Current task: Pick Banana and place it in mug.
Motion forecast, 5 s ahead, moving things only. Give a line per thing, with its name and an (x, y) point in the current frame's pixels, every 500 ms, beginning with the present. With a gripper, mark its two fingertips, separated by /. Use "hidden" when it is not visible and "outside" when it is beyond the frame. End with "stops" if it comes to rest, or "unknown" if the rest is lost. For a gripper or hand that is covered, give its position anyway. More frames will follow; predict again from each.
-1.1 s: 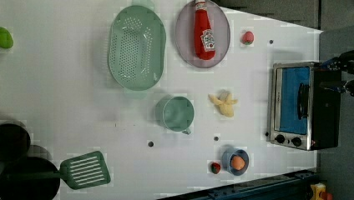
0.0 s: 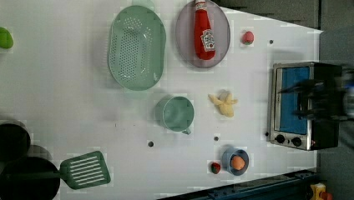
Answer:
peeled toy banana: (225, 104) (225, 104) (224, 104) (222, 105) (232, 101) (280, 93) (288, 96) (247, 108) (219, 114) (190, 120) (178, 117)
robot gripper: (278, 92)/(291, 113) (230, 114)/(246, 127) (222, 104)/(237, 114) (216, 105)/(221, 107) (227, 102)/(231, 103) (274, 94)/(277, 96) (280, 99)/(283, 100) (239, 112)/(243, 114) (212, 117)/(216, 119) (184, 121)/(189, 123) (182, 114)/(195, 123)

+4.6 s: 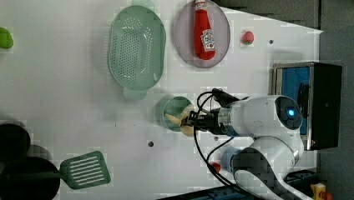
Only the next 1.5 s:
peeled toy banana: (186, 120) (177, 117) (173, 115) (173, 115)
robot gripper: (181, 122)/(186, 123) (182, 113)/(196, 122) (225, 99)/(242, 116) (293, 82)/(309, 107)

